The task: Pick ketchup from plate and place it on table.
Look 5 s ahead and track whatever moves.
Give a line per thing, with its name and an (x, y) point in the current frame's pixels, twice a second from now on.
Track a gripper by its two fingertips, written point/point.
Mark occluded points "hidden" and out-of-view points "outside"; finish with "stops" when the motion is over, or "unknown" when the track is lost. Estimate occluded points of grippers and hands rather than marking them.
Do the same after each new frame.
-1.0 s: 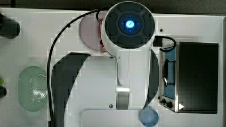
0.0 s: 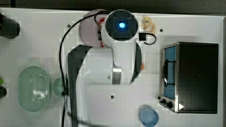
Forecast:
red ketchup bottle: (106, 34) (106, 34) (106, 34) (106, 34) (106, 34) (106, 34) hidden (109, 27) (113, 45) hidden hidden
gripper: (121, 51)/(106, 38) (115, 42)/(100, 35) (115, 39)/(101, 35) (115, 39)/(101, 37) (115, 36)/(101, 34) (112, 35)/(102, 34) (115, 39)/(105, 37) (119, 33)/(106, 32) (122, 51)/(109, 48) (124, 76)/(113, 73) (128, 76)/(115, 71)

